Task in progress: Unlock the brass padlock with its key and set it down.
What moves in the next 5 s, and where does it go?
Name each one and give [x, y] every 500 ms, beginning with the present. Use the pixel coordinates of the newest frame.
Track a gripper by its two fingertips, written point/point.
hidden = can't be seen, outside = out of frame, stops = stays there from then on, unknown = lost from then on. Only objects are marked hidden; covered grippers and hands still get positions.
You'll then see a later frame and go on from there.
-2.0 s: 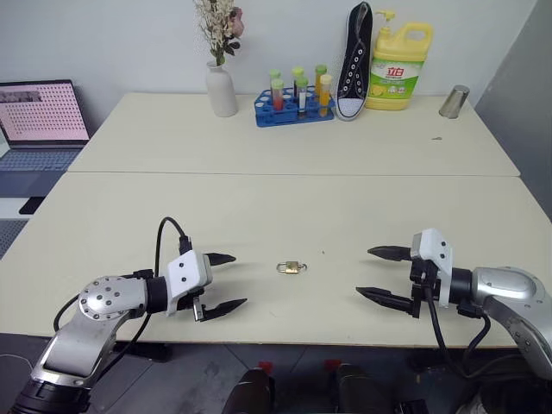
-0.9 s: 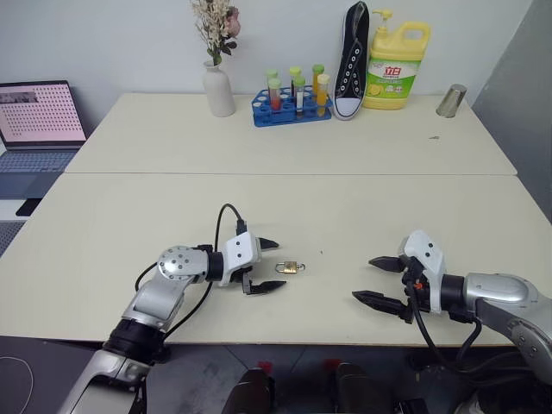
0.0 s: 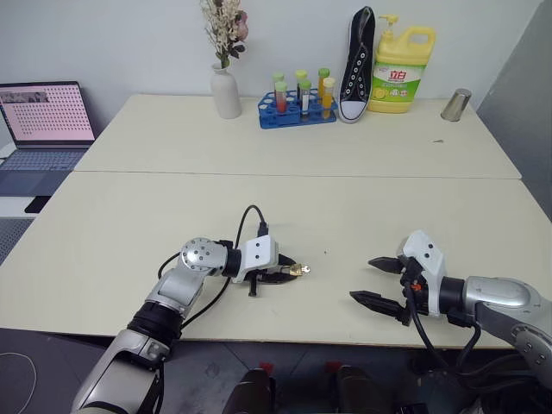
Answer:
brass padlock: [292, 270] [294, 261] [296, 249] [295, 248] [298, 252] [299, 251] [300, 252] [301, 253] stops
small silver key: [306, 269] [309, 260] [311, 248] [310, 248] [313, 253] [315, 251] [316, 253] stops
left gripper: [297, 264]/[297, 277] [299, 253]/[298, 267] [300, 240]/[299, 255] [299, 239]/[298, 254] [303, 243]/[302, 258] [304, 241]/[303, 257] [305, 243]/[304, 258] [306, 244]/[305, 260] stops
right gripper: [367, 262]/[349, 293] [350, 250]/[333, 279] [329, 234]/[313, 262] [317, 243]/[306, 264] [313, 248]/[311, 253] [314, 245]/[310, 256] [314, 248]/[310, 256] [314, 252]/[312, 254] [313, 258]/[312, 260] [312, 257]/[310, 258] [311, 256]/[305, 263]

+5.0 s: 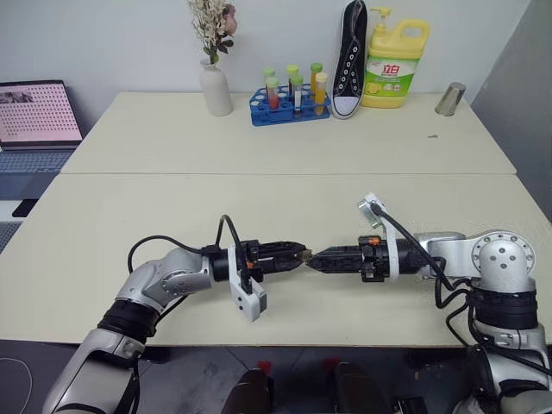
brass padlock: [301, 256] [303, 254] [302, 254] [301, 254] [302, 253] [311, 249] [309, 251] [307, 250] [308, 249] [311, 245] [315, 240]
left gripper: [306, 248]/[304, 261] [308, 247]/[305, 260] [308, 247]/[306, 261] [309, 247]/[306, 261] [304, 240]/[303, 261] [292, 239]/[296, 255] [301, 247]/[307, 239] [303, 257]/[306, 254] [303, 253]/[307, 249] [300, 251]/[304, 254] [284, 261]/[286, 279]
right gripper: [311, 256]/[305, 263] [316, 241]/[304, 268] [311, 244]/[303, 263] [306, 247]/[301, 257] [303, 248]/[301, 253] [311, 246]/[309, 250] [309, 248]/[307, 252] [308, 246]/[306, 252] [309, 246]/[307, 251] [312, 244]/[310, 249] [315, 241]/[314, 245]

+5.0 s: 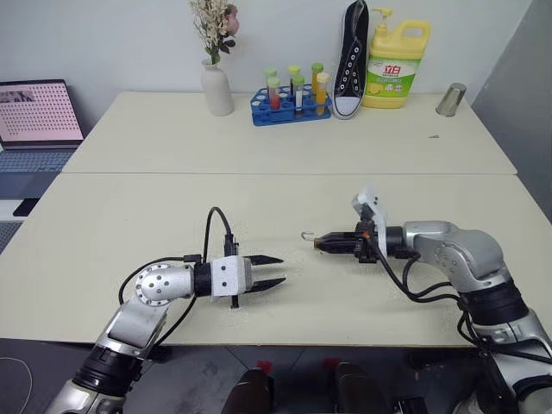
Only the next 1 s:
left gripper: [284, 261]/[286, 279] [275, 244]/[284, 288] [263, 230]/[279, 267]
right gripper: [315, 241]/[314, 245] [314, 242]/[311, 250] [362, 238]/[355, 266]

